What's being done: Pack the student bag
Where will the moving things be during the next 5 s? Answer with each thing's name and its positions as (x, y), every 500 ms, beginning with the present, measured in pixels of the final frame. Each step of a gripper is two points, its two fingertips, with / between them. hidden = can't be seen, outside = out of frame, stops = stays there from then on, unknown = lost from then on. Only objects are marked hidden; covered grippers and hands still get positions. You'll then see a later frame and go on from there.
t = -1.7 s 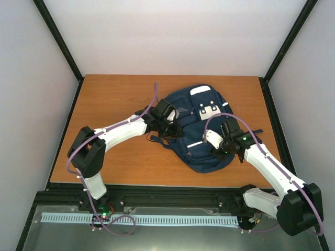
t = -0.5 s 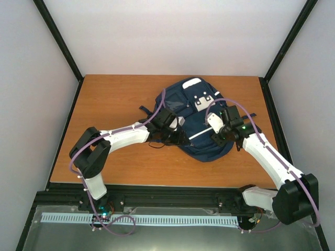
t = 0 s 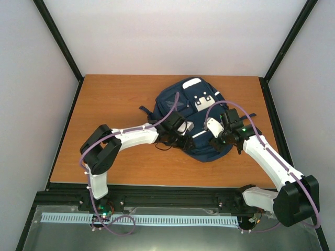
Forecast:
robot's left gripper: (188, 147)/(195, 149) (204, 149)/(210, 150) (201, 149)/(207, 150) (190, 147)/(197, 148) (188, 148)/(195, 149) (185, 147)/(193, 148) (185, 147)/(193, 146) (188, 151)/(195, 150) (189, 153)/(194, 152) (187, 144)/(194, 143) (195, 135)/(202, 133)
robot's right gripper: (209, 143)/(216, 136) (215, 138)/(223, 132) (213, 142)/(219, 136) (207, 150)/(211, 144) (206, 150)/(210, 146) (209, 144)/(209, 143) (209, 146)/(210, 144) (206, 149)/(209, 145) (207, 142)/(207, 142) (209, 139)/(209, 139) (209, 140)/(209, 140)

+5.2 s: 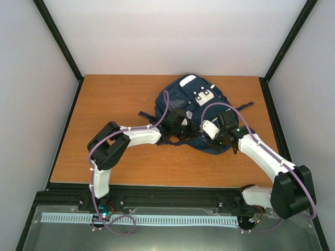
navy blue backpack: (195, 114) (195, 113) (195, 113) (195, 113) (194, 115) (186, 124) (180, 127) (174, 129) stops
robot's left gripper: (199, 135)/(203, 133) (202, 133)/(203, 133) (202, 133)/(203, 133) (202, 133)/(203, 133) (197, 137)/(198, 137) (178, 144)/(179, 143) (154, 142)/(163, 142) (163, 142)/(170, 144) (172, 149)/(178, 156) (183, 149)/(185, 153) (185, 150)/(185, 150)
robot's right gripper: (209, 141)/(210, 140) (207, 142)/(209, 140) (206, 142)/(207, 140) (209, 141)/(210, 141) (216, 143)/(217, 142) (223, 142)/(223, 142) (212, 143)/(213, 142) (197, 151)/(197, 151) (196, 152)/(197, 152) (196, 152)/(197, 152) (201, 144)/(201, 144)

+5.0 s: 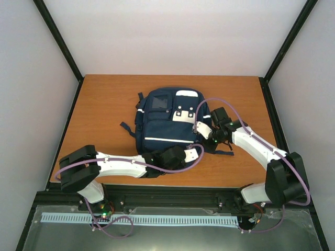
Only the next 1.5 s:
robot's left gripper: (185, 150)/(185, 150) (180, 135)/(191, 149) (135, 115)/(156, 116) (108, 118)/(129, 119)
robot's right gripper: (201, 144)/(201, 143) (205, 138)/(209, 133) (215, 120)/(233, 109) (223, 111)/(244, 107)

